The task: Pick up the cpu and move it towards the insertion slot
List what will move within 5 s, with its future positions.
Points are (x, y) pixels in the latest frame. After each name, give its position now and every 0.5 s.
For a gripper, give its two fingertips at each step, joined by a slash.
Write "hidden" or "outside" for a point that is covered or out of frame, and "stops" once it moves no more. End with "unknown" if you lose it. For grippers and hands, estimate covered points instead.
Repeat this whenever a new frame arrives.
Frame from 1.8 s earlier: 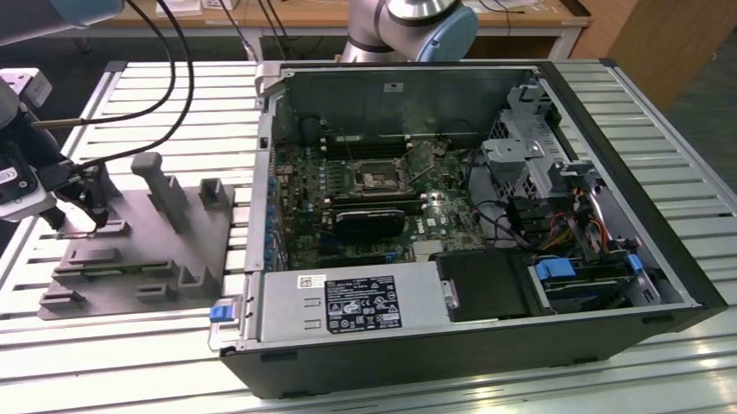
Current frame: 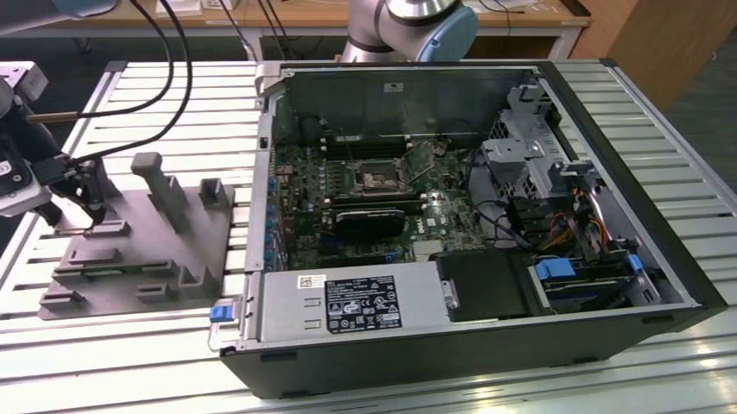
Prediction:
square silver CPU: (74, 219) (73, 217) (71, 216) (68, 213) (65, 210) (63, 207) (60, 204) (58, 202) (55, 200) (52, 197) (50, 194)
gripper: (99, 218)/(63, 220) (99, 217)/(62, 219) (98, 215)/(60, 218) (95, 213)/(58, 215) (93, 210)/(55, 212) (90, 207)/(52, 209) (88, 204)/(49, 206) (85, 201)/(46, 203) (83, 199)/(44, 201) (81, 197)/(42, 199) (79, 194)/(39, 196)

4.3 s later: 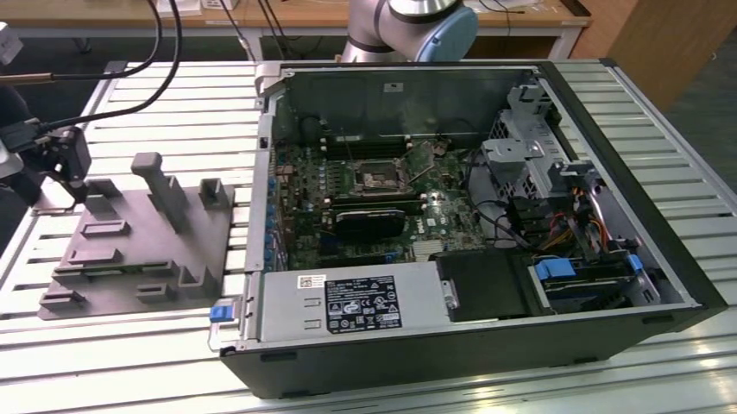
square silver CPU: (53, 198) (51, 195) (48, 192) (46, 189) (43, 187) (40, 184) (37, 180) (33, 177) (29, 173) (25, 168) (20, 163)
gripper: (82, 198)/(43, 200) (80, 195)/(40, 197) (78, 192)/(38, 194) (76, 190)/(35, 192) (73, 187)/(32, 189) (70, 183)/(29, 185) (67, 180)/(25, 182) (64, 176)/(21, 178) (60, 172)/(17, 174) (56, 167)/(12, 169) (51, 161)/(7, 163)

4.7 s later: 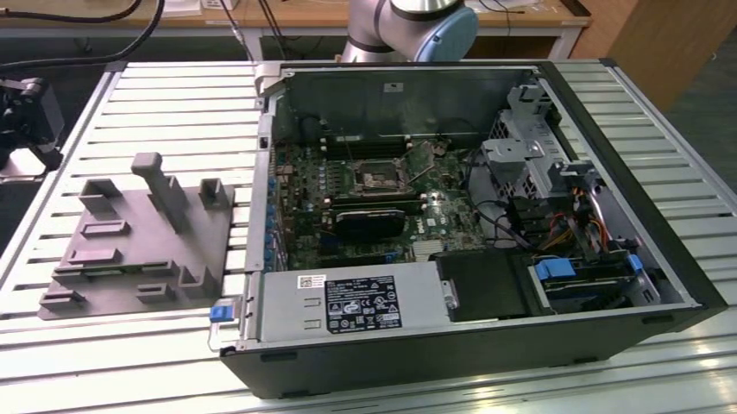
square silver CPU: (23, 166) (18, 161) (13, 155) (8, 148) (4, 143) (2, 138) (2, 136) (5, 135) (4, 132) (2, 127) (8, 125)
gripper: (54, 164)/(10, 166) (50, 159)/(5, 161) (45, 154)/outside (41, 149)/outside (36, 143)/outside (32, 139)/outside (34, 136)/outside (37, 135)/outside (37, 132)/outside (33, 127)/outside (40, 126)/outside

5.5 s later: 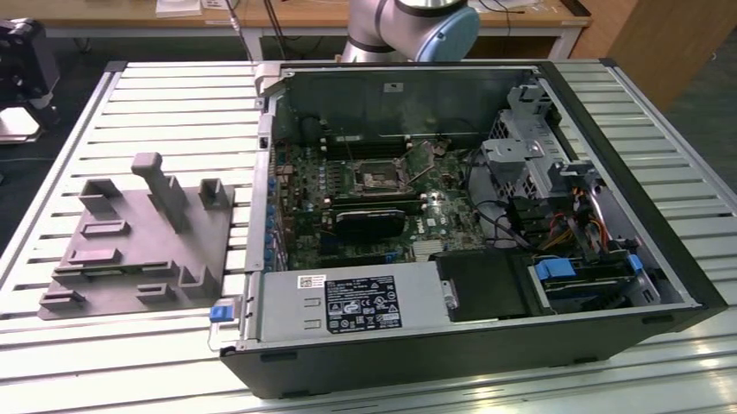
square silver CPU: (15, 125) (22, 125) (29, 124) (34, 123) (37, 122) (39, 120) (42, 118) (44, 116) (43, 112) (42, 108) (42, 104)
gripper: (49, 125)/(0, 127) (56, 125)/(7, 126) (63, 124)/(14, 125) (69, 123)/(20, 125) (73, 122)/(24, 124) (76, 121)/(27, 122) (77, 119)/(28, 120) (78, 116)/(29, 118) (78, 113)/(29, 115) (78, 109)/(28, 111) (77, 104)/(26, 105)

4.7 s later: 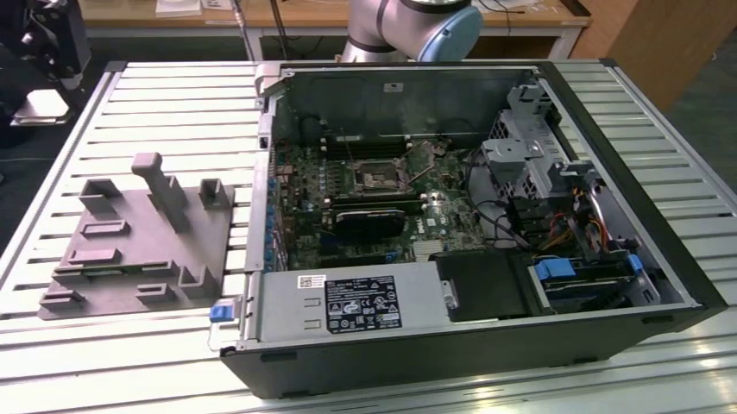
square silver CPU: (41, 107) (42, 102) (50, 100) (61, 99) (68, 99) (76, 98) (83, 98) (90, 97) (96, 97) (102, 97) (109, 96)
gripper: (78, 108)/(27, 109) (77, 101)/(26, 103) (85, 99)/(34, 101) (97, 99)/(46, 100) (107, 99)/(56, 100) (112, 99)/(62, 100) (118, 98)/(68, 100) (124, 98)/(74, 100) (129, 98)/(79, 99) (135, 98)/(86, 99) (142, 98)/(92, 99)

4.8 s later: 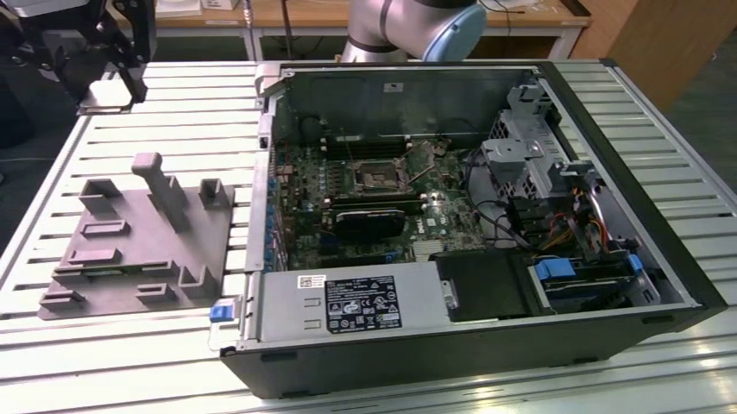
square silver CPU: (106, 97) (115, 96) (123, 95) (132, 95) (140, 95) (148, 95) (158, 94) (167, 94) (178, 94) (192, 93) (204, 93)
gripper: (139, 98)/(89, 99) (146, 98)/(97, 99) (155, 98)/(106, 99) (164, 97)/(115, 99) (171, 97)/(122, 98) (179, 97)/(131, 98) (188, 97)/(140, 98) (198, 97)/(150, 98) (208, 96)/(160, 97) (221, 96)/(174, 97) (232, 95)/(186, 96)

